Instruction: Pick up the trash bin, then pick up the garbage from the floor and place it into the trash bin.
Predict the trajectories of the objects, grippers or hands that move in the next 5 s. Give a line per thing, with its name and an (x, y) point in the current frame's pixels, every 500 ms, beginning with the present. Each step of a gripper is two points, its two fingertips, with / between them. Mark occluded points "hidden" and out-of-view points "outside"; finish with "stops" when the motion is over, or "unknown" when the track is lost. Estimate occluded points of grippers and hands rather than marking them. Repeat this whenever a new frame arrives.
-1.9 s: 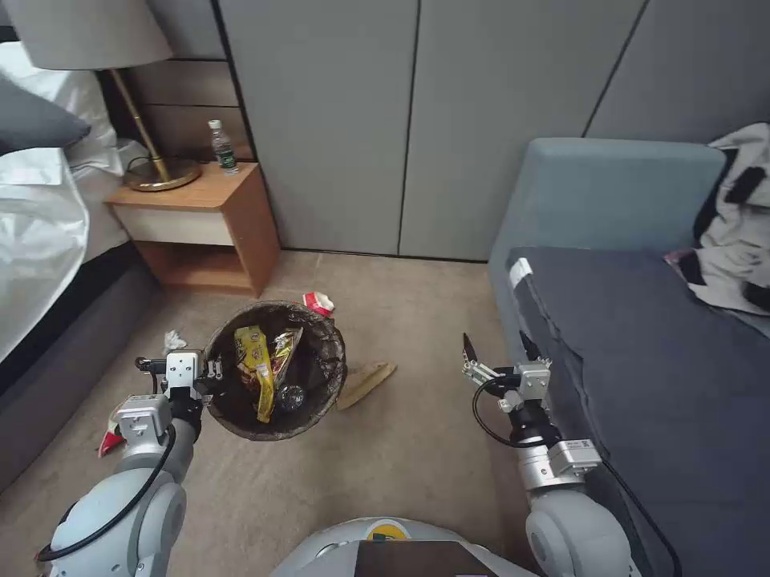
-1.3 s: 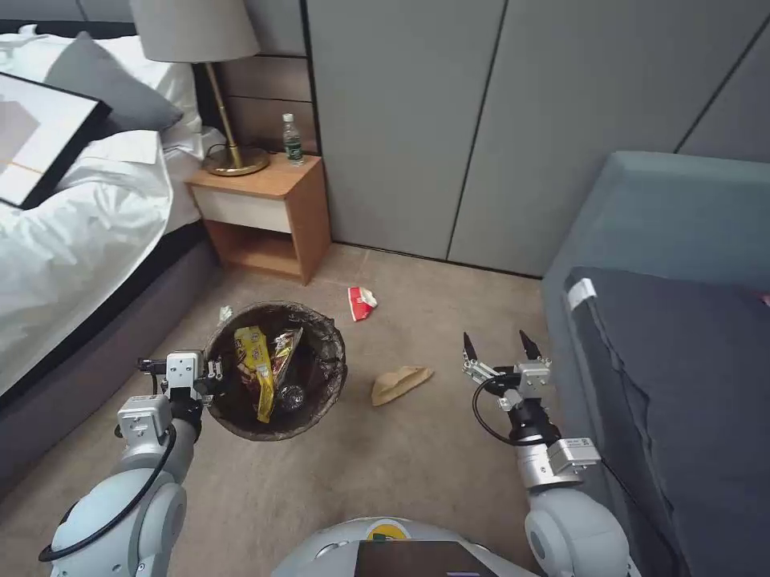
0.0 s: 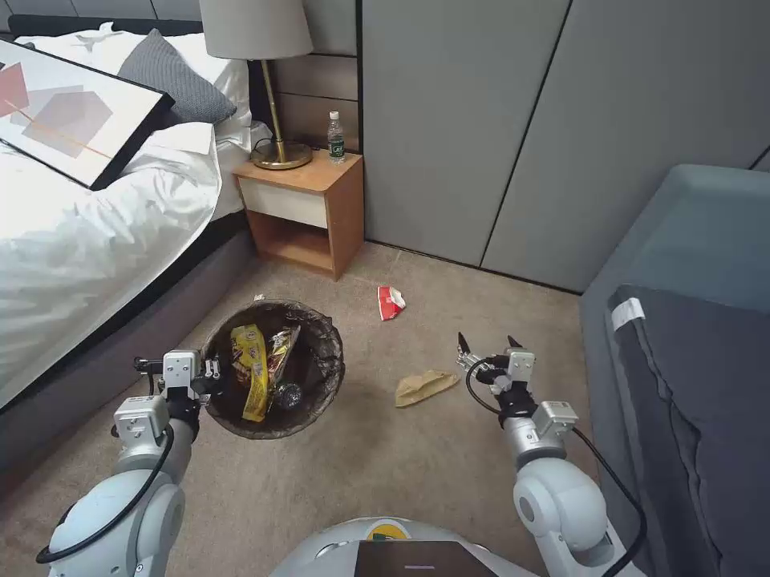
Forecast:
brown paper bag: (425, 387) (425, 387) (425, 387) (425, 387) (425, 387) (425, 387) (425, 387) (425, 387) (426, 386) (427, 385) (422, 331)
robot's right gripper: (507, 339)/(460, 335) (486, 351)/(445, 344) (467, 365)/(431, 355) (452, 372)/(418, 359) (445, 385)/(412, 371) (441, 387)/(409, 373) (439, 392)/(407, 378) (435, 391)/(411, 380) (425, 387)/(420, 384) (430, 378)/(430, 378) (431, 328)/(431, 328)

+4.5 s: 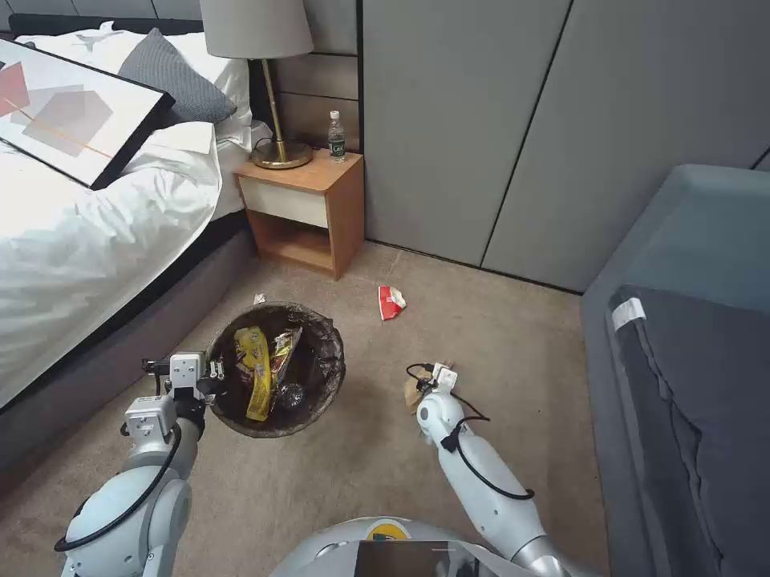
brown paper bag: (427, 385) (422, 331) (404, 279) (356, 257) (311, 282) (294, 316) (288, 341) (289, 352) (297, 364) (304, 375) (304, 375)
robot's right gripper: (430, 378)/(430, 378) (431, 328)/(431, 328) (414, 280)/(414, 280) (369, 258)/(369, 258) (319, 282)/(319, 282) (304, 331)/(303, 331) (299, 346)/(299, 347) (301, 348)/(293, 356) (311, 333)/(280, 360) (329, 300)/(285, 334) (375, 268)/(331, 296)

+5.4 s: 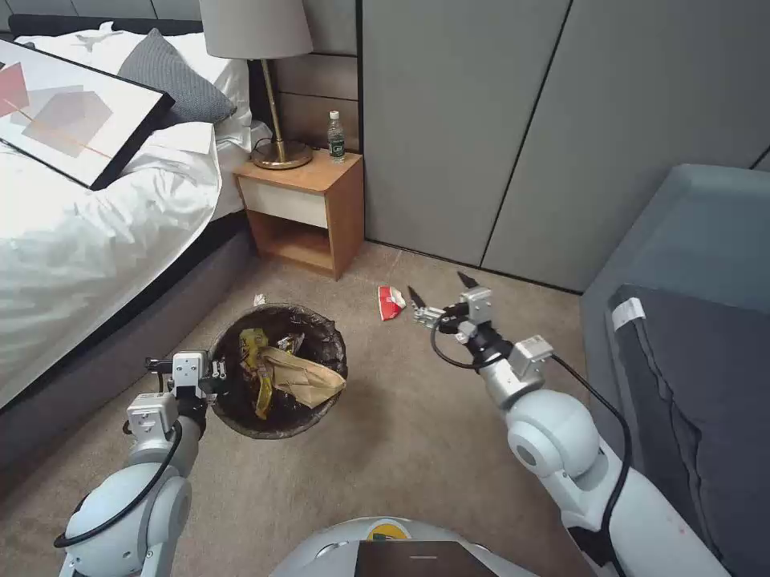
crushed red and white paper cup: (390, 303) (390, 303) (390, 303) (391, 306) (391, 314) (391, 324) (392, 337) (391, 351) (392, 363) stops
robot's right gripper: (461, 276)/(414, 289) (513, 296)/(461, 299) (521, 319)/(468, 322) (520, 319)/(468, 321) (521, 319)/(469, 321) (519, 321)/(467, 323) (518, 321)/(466, 323) (515, 321)/(464, 324) (509, 320)/(459, 323) (466, 336)/(425, 339) (434, 345)/(398, 352)

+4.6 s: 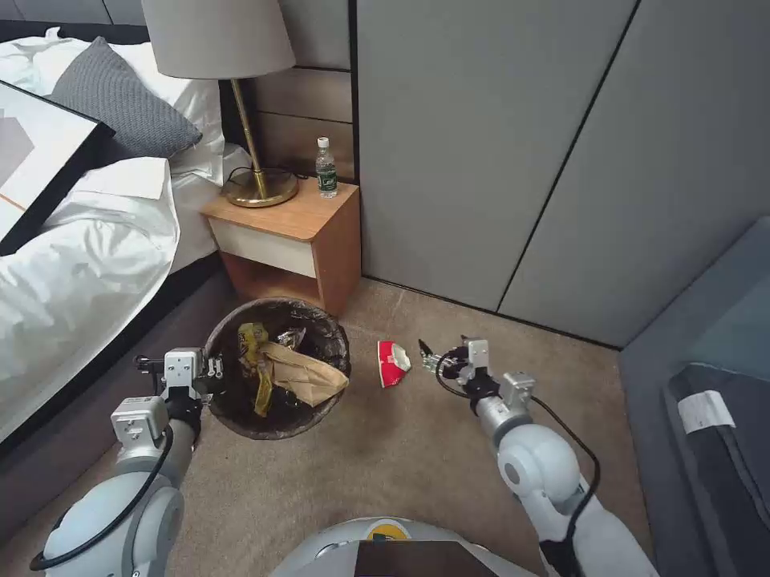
crushed red and white paper cup: (392, 363) (392, 363) (392, 363) (392, 363) (392, 363) (392, 363) (391, 364) (391, 363) (392, 358) (394, 336) (401, 299)
robot's right gripper: (462, 338)/(421, 341) (431, 343)/(396, 351) (423, 348)/(390, 355) (417, 355)/(386, 361) (415, 358)/(384, 363) (414, 349)/(384, 355) (403, 353)/(384, 357) (398, 360)/(394, 361) (397, 360)/(396, 360) (402, 330)/(401, 330) (425, 295)/(424, 295)

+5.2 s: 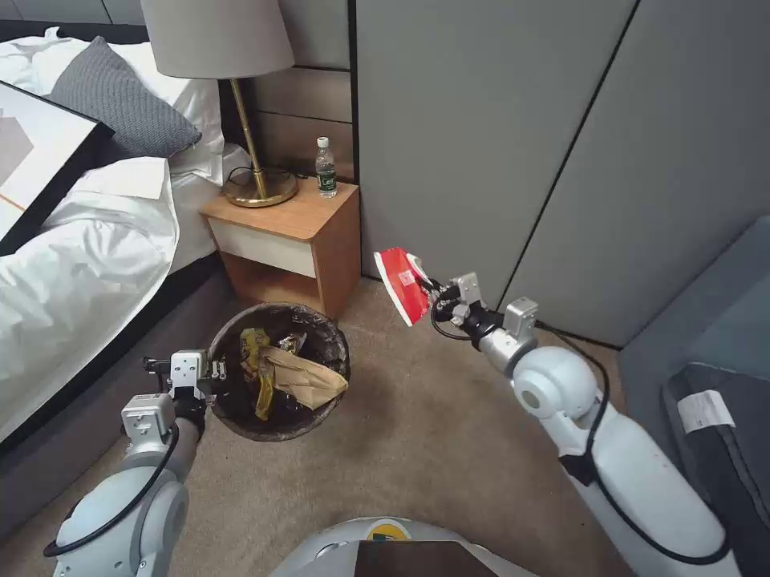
crushed red and white paper cup: (404, 284) (341, 284) (294, 318) (285, 347) (290, 349) (296, 349) (300, 349) (298, 351) (297, 352) stops
robot's right gripper: (423, 283)/(422, 283) (364, 275)/(363, 276) (309, 311)/(308, 312) (300, 338)/(299, 340) (296, 341)/(291, 347) (306, 326)/(280, 353) (320, 302)/(280, 341) (381, 270)/(338, 298) (471, 278)/(424, 288) (516, 313)/(464, 317) (526, 328)/(473, 329)

